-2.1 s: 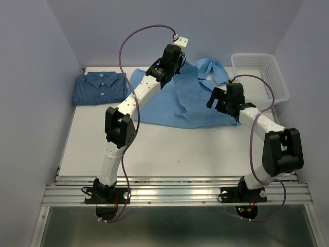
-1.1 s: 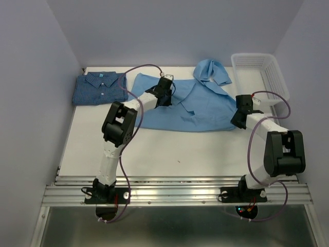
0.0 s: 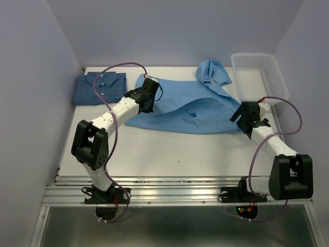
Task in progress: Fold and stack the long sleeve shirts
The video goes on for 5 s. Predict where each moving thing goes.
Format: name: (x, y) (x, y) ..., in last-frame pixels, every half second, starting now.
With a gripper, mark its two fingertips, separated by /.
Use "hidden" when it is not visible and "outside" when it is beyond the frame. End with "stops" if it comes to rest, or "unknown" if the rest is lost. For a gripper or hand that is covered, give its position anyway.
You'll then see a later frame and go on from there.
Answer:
robot's left gripper: (145, 109)/(145, 109) (138, 116)/(138, 116) (135, 113)/(135, 113) (132, 115)/(132, 115) (126, 116)/(126, 116) (128, 114)/(128, 114) (130, 114)/(130, 114) (134, 95)/(134, 95) (140, 86)/(140, 86) (128, 101)/(129, 102) (124, 105)/(129, 106)
robot's right gripper: (237, 119)/(252, 129) (239, 117)/(253, 128) (233, 112)/(247, 121) (222, 109)/(236, 116) (220, 110)/(234, 118) (216, 114)/(226, 124) (215, 114)/(216, 115) (226, 111)/(226, 111) (229, 117)/(229, 117) (223, 125)/(223, 125) (222, 125)/(223, 125)

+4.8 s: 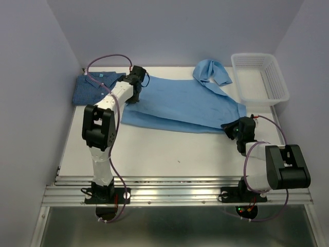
light blue long sleeve shirt: (183, 103) (183, 103) (184, 103) (184, 104) (185, 108) (185, 119) (181, 125) (179, 127) stops
robot's left gripper: (127, 103)/(128, 103) (115, 102)/(131, 105) (124, 94)/(140, 93) (134, 111)/(149, 109) (136, 122)/(149, 117) (134, 141)/(148, 133) (125, 130)/(140, 122) (109, 103)/(124, 96) (111, 105)/(125, 99) (120, 110)/(126, 107) (125, 110)/(125, 110)
robot's right gripper: (223, 125)/(223, 125) (217, 120)/(225, 130) (224, 117)/(235, 127) (214, 120)/(225, 130) (219, 124)/(230, 135) (226, 141)/(237, 154) (226, 128)/(238, 140) (193, 90)/(208, 90) (194, 76)/(209, 77) (197, 88)/(211, 90) (197, 86)/(210, 87)

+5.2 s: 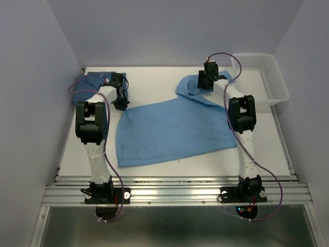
light blue long sleeve shirt: (179, 128) (178, 121) (179, 113) (178, 114) (178, 120) (178, 125) (177, 129) stops
robot's left gripper: (125, 110)/(125, 110) (125, 97)/(125, 97) (126, 91)/(126, 91) (127, 93)/(127, 93) (128, 106)/(128, 106) (127, 111)/(127, 111) (125, 117)/(126, 116) (114, 127)/(129, 120) (125, 120)/(138, 111) (121, 114)/(134, 106) (118, 126)/(129, 120)
robot's right gripper: (200, 87)/(208, 87) (207, 77)/(207, 77) (218, 43)/(218, 43) (217, 55)/(217, 55) (226, 70)/(226, 70) (227, 92)/(227, 92) (232, 111)/(232, 111) (229, 120)/(229, 120) (231, 123)/(231, 123) (234, 125)/(234, 125) (235, 125)/(235, 125)

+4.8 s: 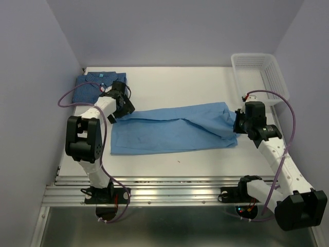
light blue long sleeve shirt: (176, 130) (176, 131) (175, 132) (175, 132) (175, 132) (175, 131) (178, 126) (180, 122) stops
robot's left gripper: (116, 121)/(130, 113) (113, 133)/(123, 127) (111, 135)/(121, 129) (106, 120)/(121, 112) (117, 118)/(120, 116) (112, 118)/(112, 118) (112, 118)/(112, 118) (123, 100)/(124, 99) (105, 95)/(119, 87) (111, 106)/(125, 98) (111, 106)/(125, 98)
robot's right gripper: (235, 126)/(235, 126) (237, 125)/(237, 125) (232, 124)/(242, 125) (217, 111)/(233, 107) (197, 115)/(211, 114) (201, 115)/(216, 116) (204, 112)/(218, 115) (216, 108)/(230, 113) (221, 98)/(237, 102) (229, 120)/(244, 126) (236, 117)/(236, 117)

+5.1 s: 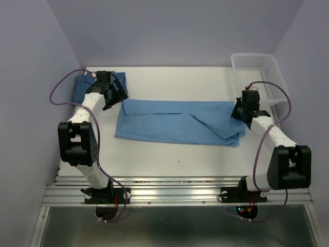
light blue long sleeve shirt: (180, 122) (178, 122) (176, 122) (176, 123) (176, 123) (176, 123) (174, 121) (171, 119) stops
robot's left gripper: (111, 106)/(125, 98) (115, 104)/(129, 96) (114, 112)/(128, 103) (135, 114)/(149, 108) (145, 113)/(158, 112) (155, 118)/(156, 118) (150, 100)/(150, 100) (150, 96)/(150, 96) (143, 100)/(143, 100) (138, 105)/(143, 104) (137, 111)/(148, 109)
robot's right gripper: (235, 114)/(235, 114) (190, 104)/(190, 104) (156, 115)/(156, 115) (170, 132)/(175, 121) (178, 116)/(189, 103) (181, 114)/(194, 103) (191, 109)/(207, 102) (200, 100)/(215, 93) (198, 108)/(212, 102) (198, 111)/(213, 106) (198, 112)/(213, 107)

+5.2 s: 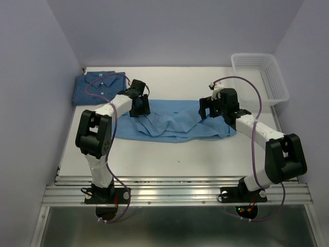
robot's left gripper: (138, 116)/(148, 114) (136, 119)/(146, 117) (135, 119)/(145, 117) (139, 107)/(148, 105) (132, 113)/(146, 109) (135, 104)/(148, 103) (145, 109)/(145, 109) (137, 100)/(137, 100) (119, 97)/(119, 97) (113, 101)/(113, 101) (115, 99)/(115, 99)
robot's right gripper: (198, 112)/(213, 107) (198, 112)/(213, 107) (198, 112)/(213, 108) (198, 113)/(213, 108) (198, 113)/(213, 108) (198, 113)/(213, 108) (198, 113)/(213, 108) (198, 113)/(213, 108) (200, 114)/(215, 109) (199, 107)/(214, 103) (196, 98)/(210, 95)

